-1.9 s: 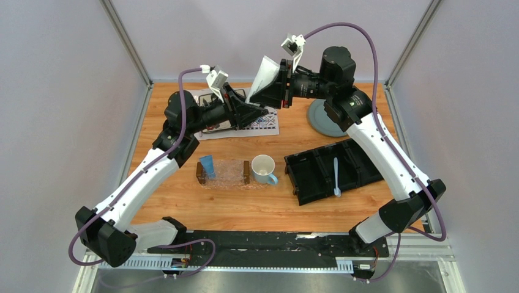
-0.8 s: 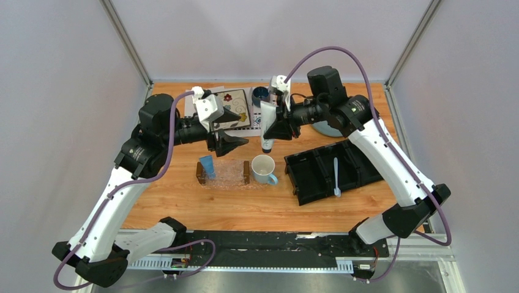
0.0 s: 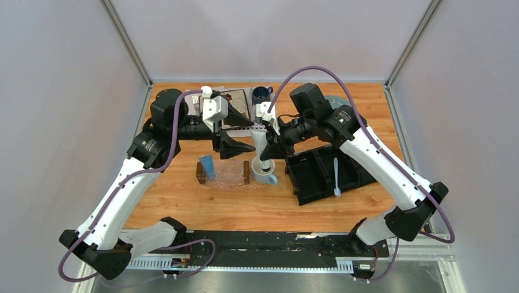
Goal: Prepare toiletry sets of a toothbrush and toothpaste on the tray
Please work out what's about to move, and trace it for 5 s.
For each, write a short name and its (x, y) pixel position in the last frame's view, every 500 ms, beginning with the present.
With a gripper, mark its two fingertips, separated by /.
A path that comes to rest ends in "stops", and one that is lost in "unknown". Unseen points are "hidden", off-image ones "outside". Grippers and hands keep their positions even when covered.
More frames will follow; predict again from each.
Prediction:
white toothpaste tube: (261, 148) (261, 148) (261, 149) (258, 149) (247, 147) (233, 149) (227, 151) (224, 154) stops
robot's left gripper: (254, 124)/(256, 147) (262, 128)/(262, 143) (265, 137)/(265, 142) (265, 142)/(265, 142) (249, 140)/(249, 140) (235, 140)/(235, 140) (228, 142)/(228, 142) (225, 143)/(225, 143) (224, 149)/(224, 149) stops
robot's right gripper: (261, 158)/(261, 154) (260, 159)/(260, 154) (260, 158)/(260, 154) (261, 158)/(260, 153) (265, 153)/(268, 136) (274, 148)/(279, 131) (279, 147)/(285, 131) stops

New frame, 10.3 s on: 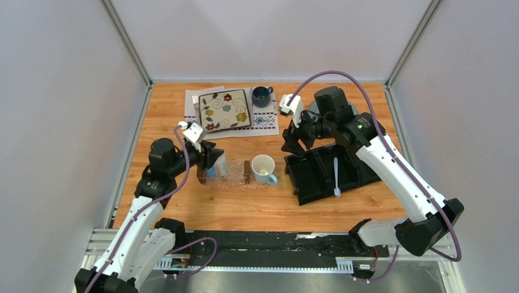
light blue toothbrush: (337, 177) (337, 177) (337, 177) (337, 177) (337, 177) (338, 176) (338, 171) (340, 156) (323, 144) (295, 147) (291, 148)
robot's left gripper: (216, 144)/(223, 150) (210, 127)/(218, 134) (211, 126)/(219, 134) (211, 127)/(219, 134) (211, 128)/(219, 135) (210, 128)/(218, 136) (210, 130)/(218, 137) (220, 130)/(226, 139) (245, 132)/(250, 144) (262, 138)/(265, 153) (269, 142)/(270, 158)
robot's right gripper: (282, 148)/(289, 133) (303, 150)/(313, 136) (334, 164)/(347, 156) (335, 174)/(347, 169) (333, 178)/(343, 175) (334, 180)/(339, 178) (336, 176)/(338, 175) (339, 155)/(341, 154) (317, 147)/(318, 145) (294, 153)/(295, 152) (289, 154)/(289, 153)

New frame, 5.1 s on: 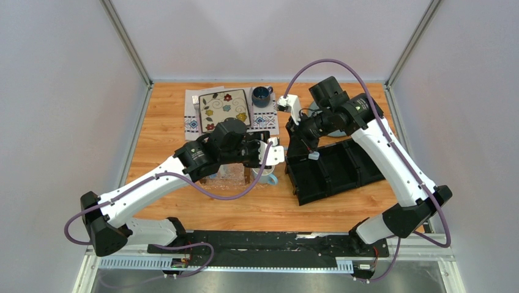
light blue toothbrush: (290, 148) (289, 149) (288, 147) (285, 145) (273, 131) (267, 112) (268, 106) (269, 108) stops
robot's left gripper: (269, 140)/(270, 156) (270, 139)/(271, 148) (272, 148)/(272, 150) (270, 150)/(271, 151) (258, 140)/(259, 142) (263, 128)/(263, 129) (268, 133)/(268, 134) (271, 134)/(271, 135) (272, 136)/(272, 137) (272, 135)/(272, 138) (257, 127)/(260, 142)
robot's right gripper: (288, 155)/(289, 153) (287, 155)/(288, 154) (286, 156)/(287, 154) (287, 147)/(293, 133) (307, 116)/(322, 93) (294, 116)/(307, 94) (281, 119)/(286, 97) (268, 114)/(270, 97) (266, 108)/(267, 103) stops

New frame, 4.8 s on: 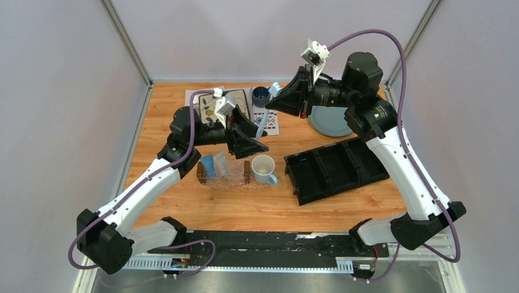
light blue toothbrush: (268, 110) (268, 112) (257, 135) (244, 145) (237, 149) (236, 152) (235, 154) (235, 157) stops
robot's left gripper: (267, 133)/(268, 146) (236, 119)/(243, 134) (206, 107)/(219, 119) (190, 103)/(206, 112) (188, 105)/(204, 113) (187, 107)/(204, 115) stops
robot's right gripper: (266, 103)/(266, 103) (266, 107)/(266, 106) (254, 129)/(254, 129) (238, 141)/(238, 141) (232, 143)/(232, 143) (231, 146)/(231, 146) (230, 150)/(230, 150) (231, 153)/(231, 152) stops

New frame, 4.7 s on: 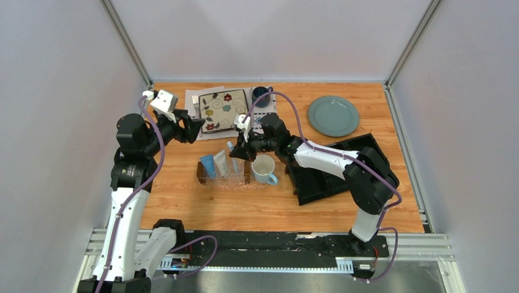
robot's left gripper: (188, 111)/(204, 118) (188, 111)/(204, 119) (188, 111)/(203, 119) (188, 111)/(203, 119) (188, 112)/(204, 120) (188, 112)/(204, 120) (188, 112)/(204, 120) (189, 113)/(204, 120) (189, 113)/(204, 120) (184, 115)/(202, 123) (169, 113)/(192, 119)
robot's right gripper: (230, 154)/(230, 154) (229, 155)/(230, 155) (229, 155)/(230, 155) (229, 156)/(230, 155) (229, 156)/(230, 153) (230, 156)/(231, 152) (230, 155)/(232, 151) (232, 155)/(234, 150) (239, 157)/(242, 150) (270, 133)/(286, 115) (328, 103)/(356, 94)

